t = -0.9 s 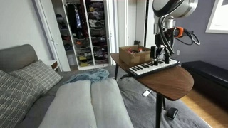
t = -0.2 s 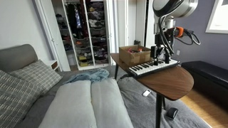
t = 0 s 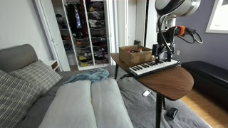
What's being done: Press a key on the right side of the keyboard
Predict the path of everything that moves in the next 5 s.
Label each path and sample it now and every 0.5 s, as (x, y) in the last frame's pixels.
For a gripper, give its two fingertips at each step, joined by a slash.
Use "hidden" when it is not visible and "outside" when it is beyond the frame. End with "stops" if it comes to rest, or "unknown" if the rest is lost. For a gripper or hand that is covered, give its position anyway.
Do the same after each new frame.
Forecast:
gripper: (168, 62)/(158, 63) (174, 52)/(164, 55) (178, 53)/(170, 55) (175, 58)/(172, 59) (173, 60)/(173, 60) (174, 60)/(174, 60) (174, 61)/(174, 61) stops

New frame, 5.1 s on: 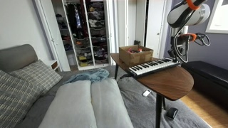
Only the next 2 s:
gripper: (175, 62)/(175, 62) (175, 62)/(175, 62) (174, 58)/(174, 58) (178, 53)/(173, 54) (182, 51)/(172, 54)

